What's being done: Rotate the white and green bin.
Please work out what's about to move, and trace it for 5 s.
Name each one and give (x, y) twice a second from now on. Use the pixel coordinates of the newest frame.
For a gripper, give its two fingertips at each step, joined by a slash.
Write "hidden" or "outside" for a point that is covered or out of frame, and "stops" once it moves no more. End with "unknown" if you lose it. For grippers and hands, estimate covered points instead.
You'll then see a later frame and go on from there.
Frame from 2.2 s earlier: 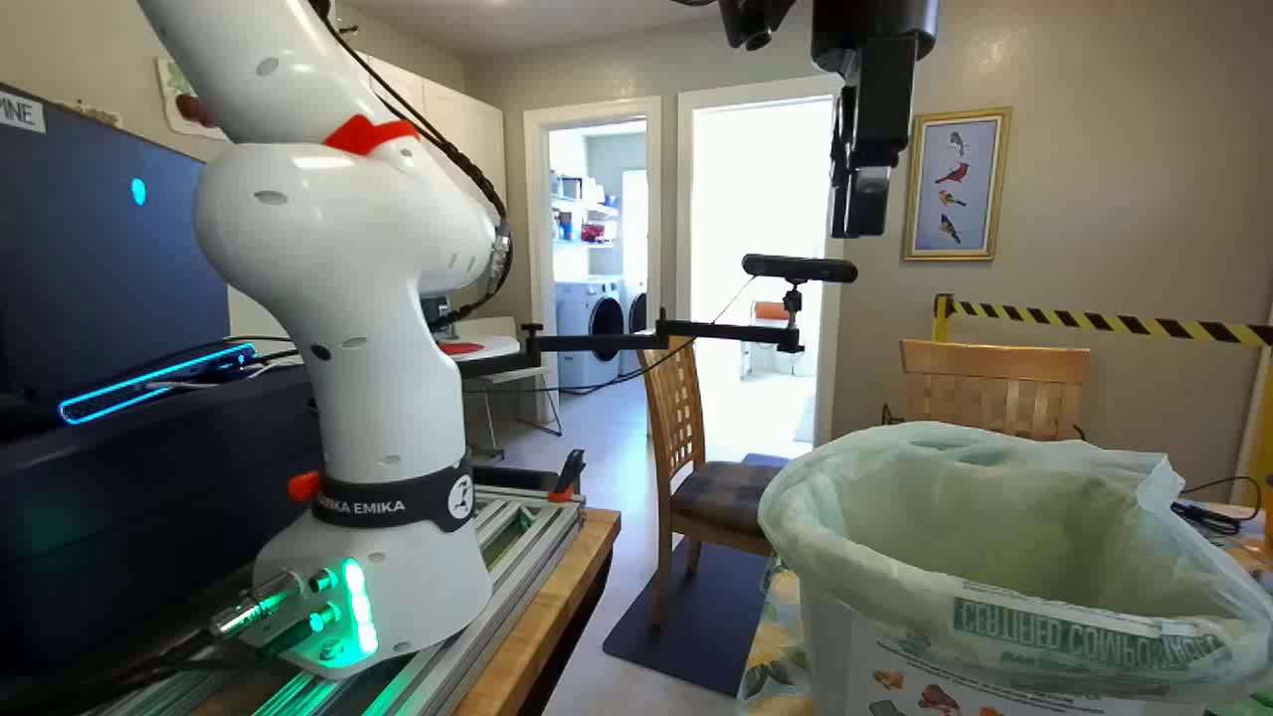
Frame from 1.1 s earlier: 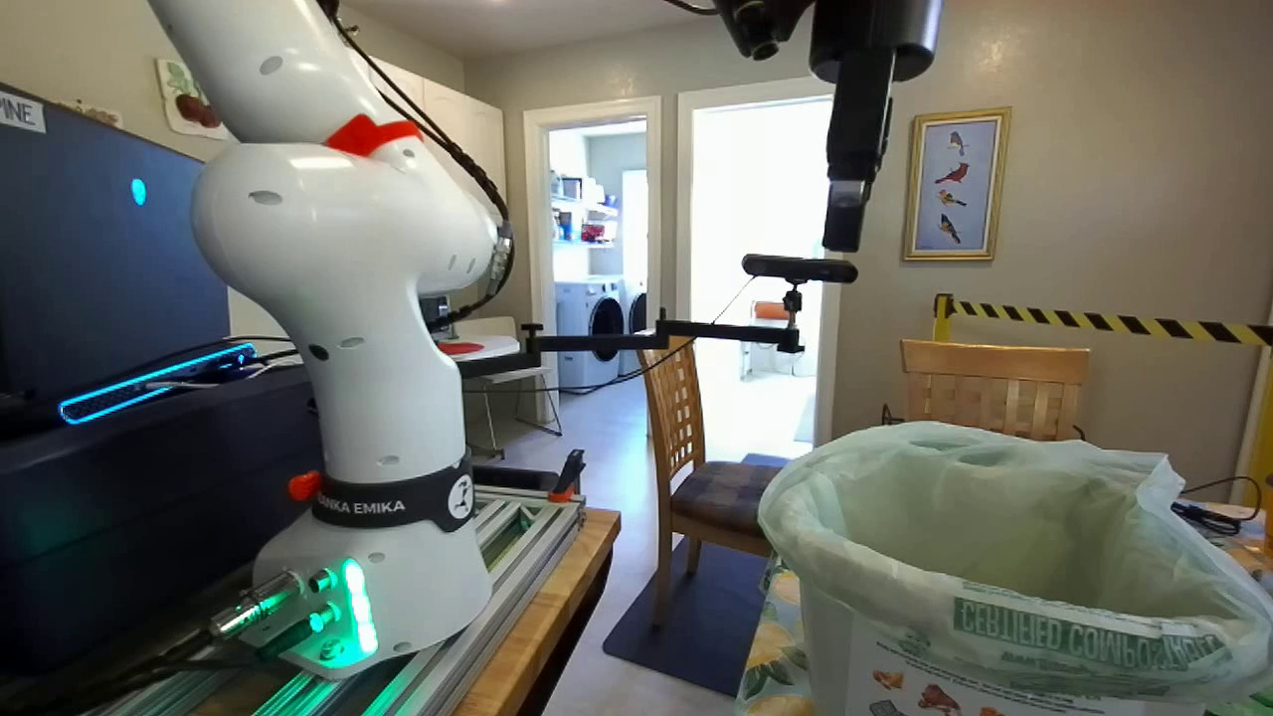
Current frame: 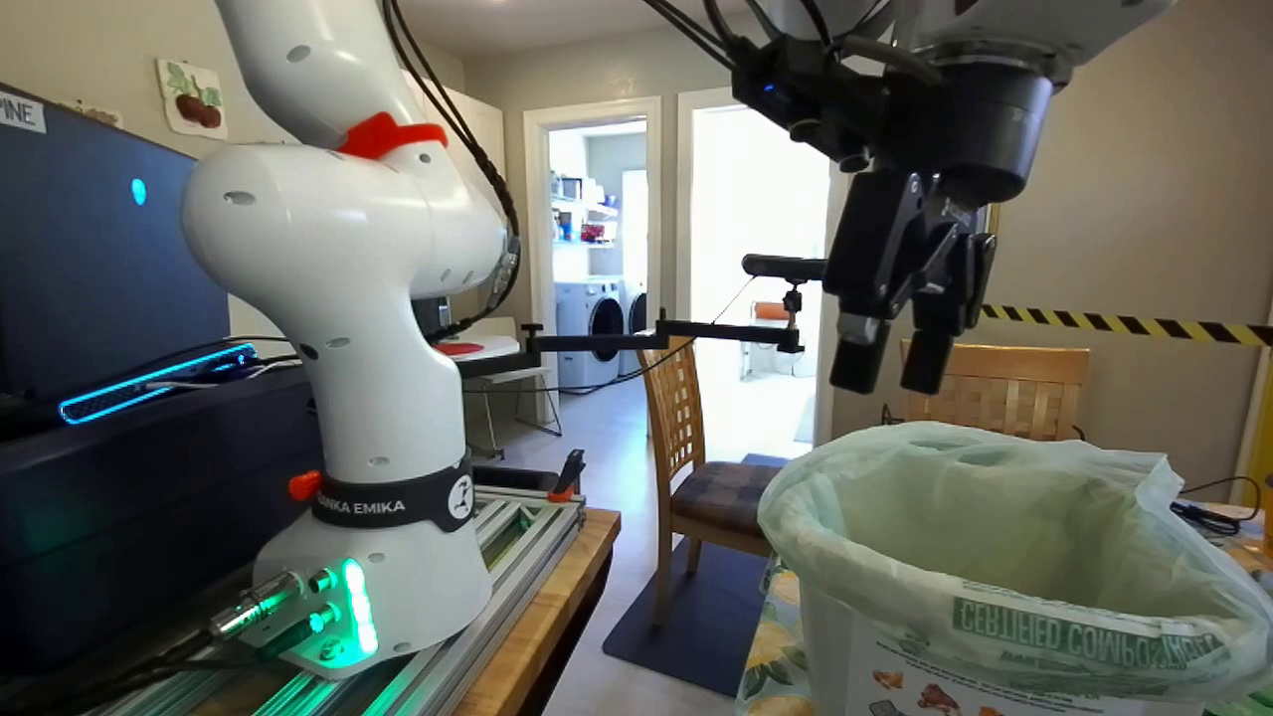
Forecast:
gripper: (853, 388)/(917, 389) (857, 387)/(920, 388) (1079, 398)/(1091, 380) (1127, 413)/(1120, 390) (1127, 413)/(1120, 390) (1252, 362)/(1188, 332) (1219, 353)/(1134, 299) (1155, 506)/(1077, 414) outside/(1198, 528) outside/(1210, 575) outside

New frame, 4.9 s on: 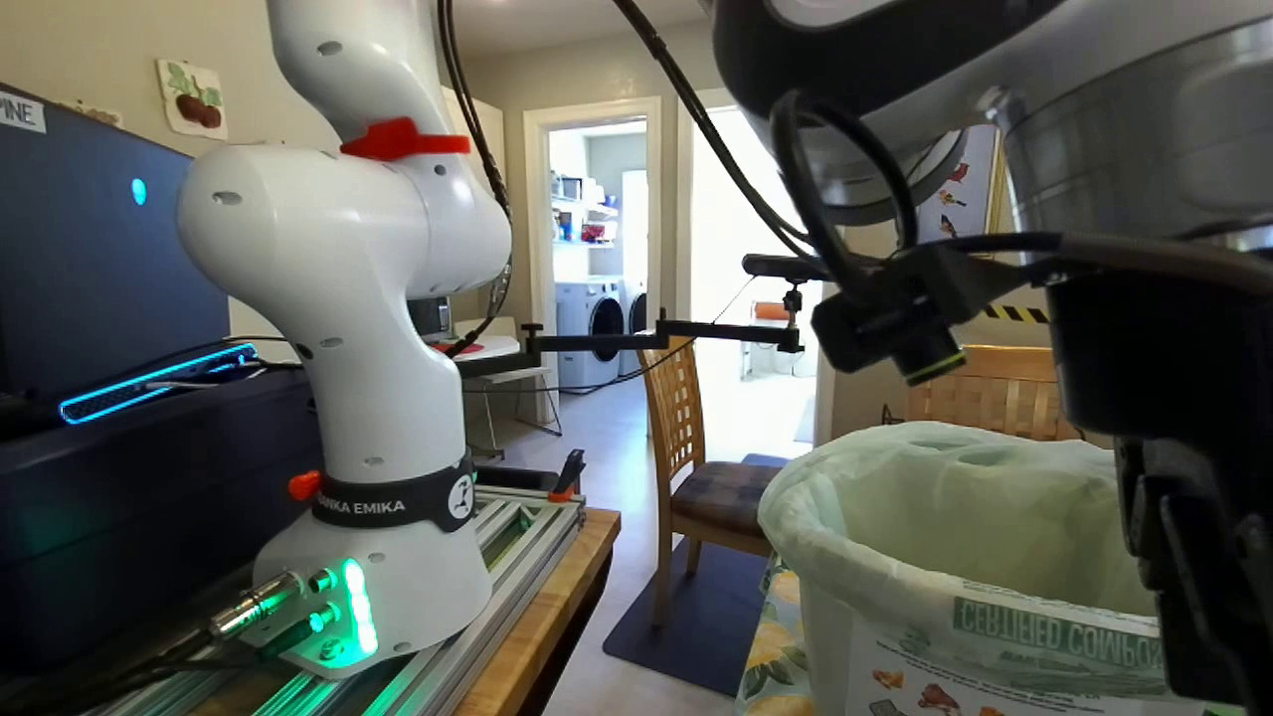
white bin with green liner: (1010, 593) (1010, 593) (1010, 593) (1010, 593) (1010, 593) (1010, 593) (1010, 593) (1010, 593) (1009, 592) (995, 587) (940, 572)
gripper: outside/(1213, 701) outside outside outside outside outside outside/(1230, 662) outside/(1149, 600) outside/(1091, 614) (1076, 682)/(1066, 655) (1010, 622)/(1002, 608)

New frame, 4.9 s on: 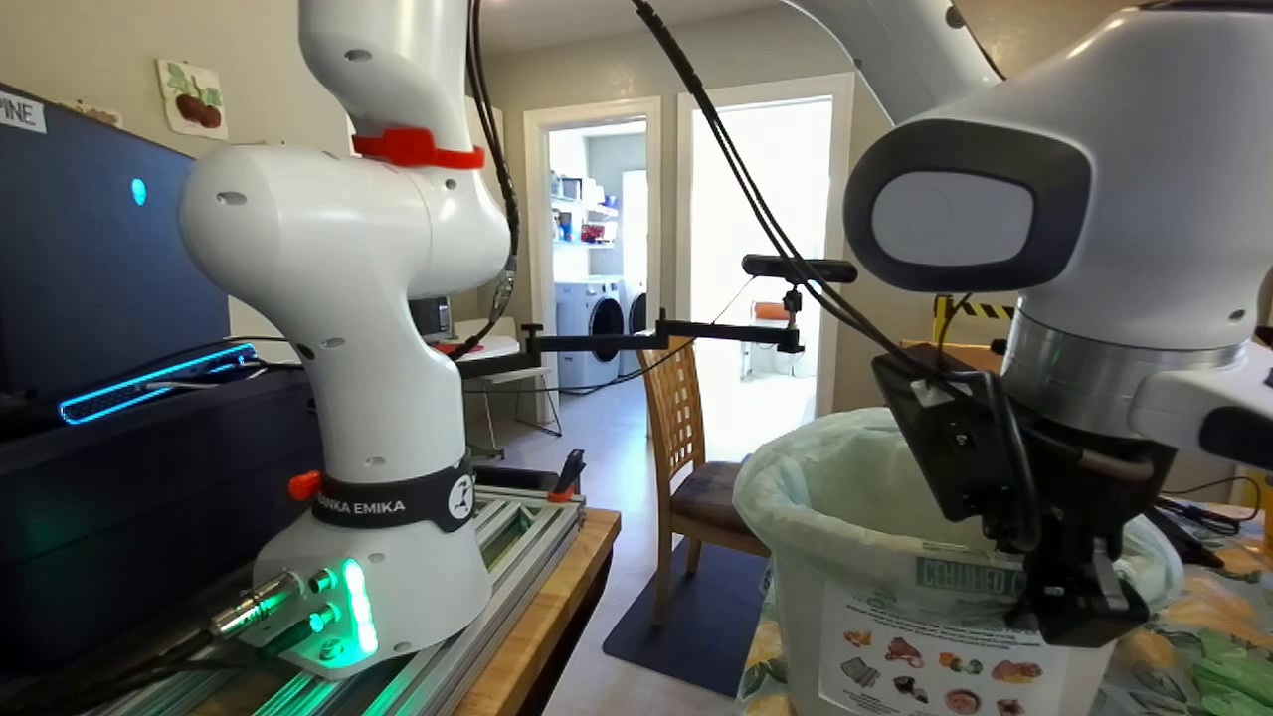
white bin with green liner: (947, 573) (898, 563) (896, 568) (915, 575) (917, 574) (914, 568) (919, 558) (905, 547) (889, 550) (879, 573) (909, 594)
gripper: (1021, 631)/(1014, 616) (986, 595)/(977, 583) (1011, 608)/(998, 595) (1101, 664)/(1040, 608) (1108, 663)/(1056, 606) (1046, 616)/(1035, 604) (1097, 597)/(1078, 585) (1081, 568)/(1062, 558) (1069, 571)/(1051, 561) (1028, 590)/(1012, 581) (1043, 603)/(1028, 597)

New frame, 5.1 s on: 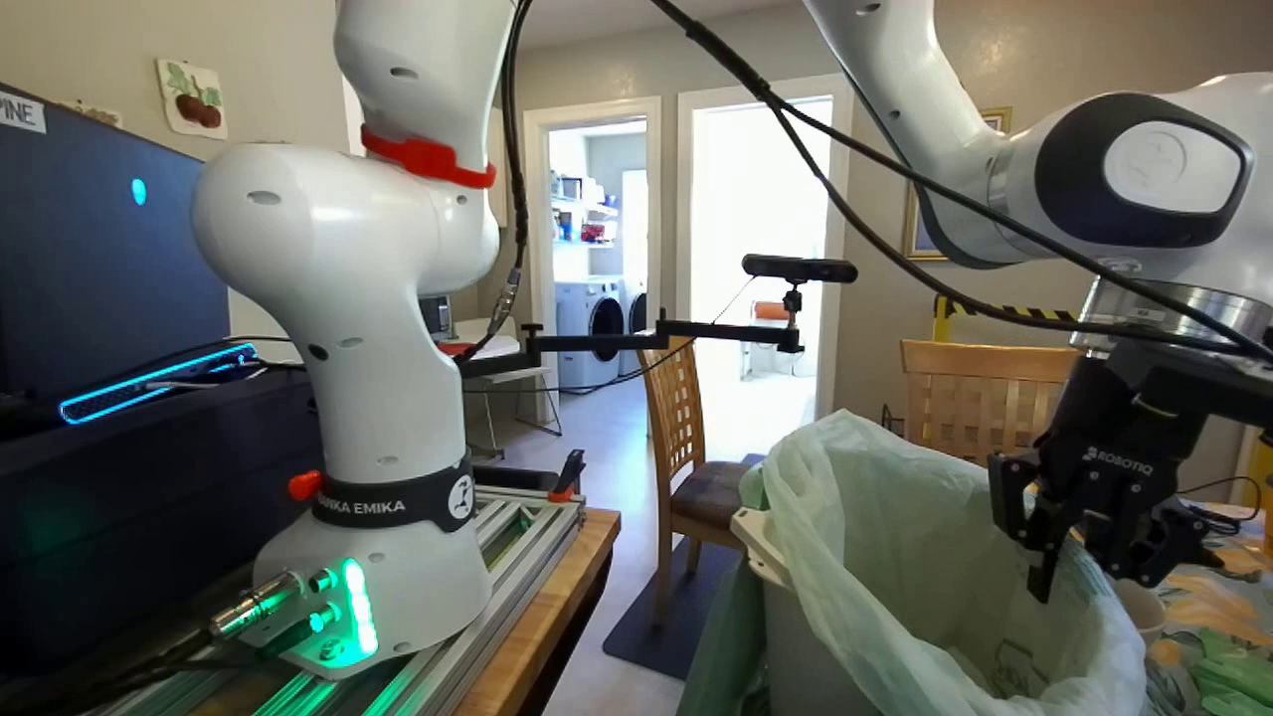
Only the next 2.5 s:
white bin with green liner: (919, 599) (939, 602) (957, 605) stops
gripper: (1050, 603)/(1034, 597) (1072, 599)/(1056, 595) (1107, 585)/(1043, 569) (1191, 459)/(1036, 420) outside/(1108, 339) outside/(1138, 360)

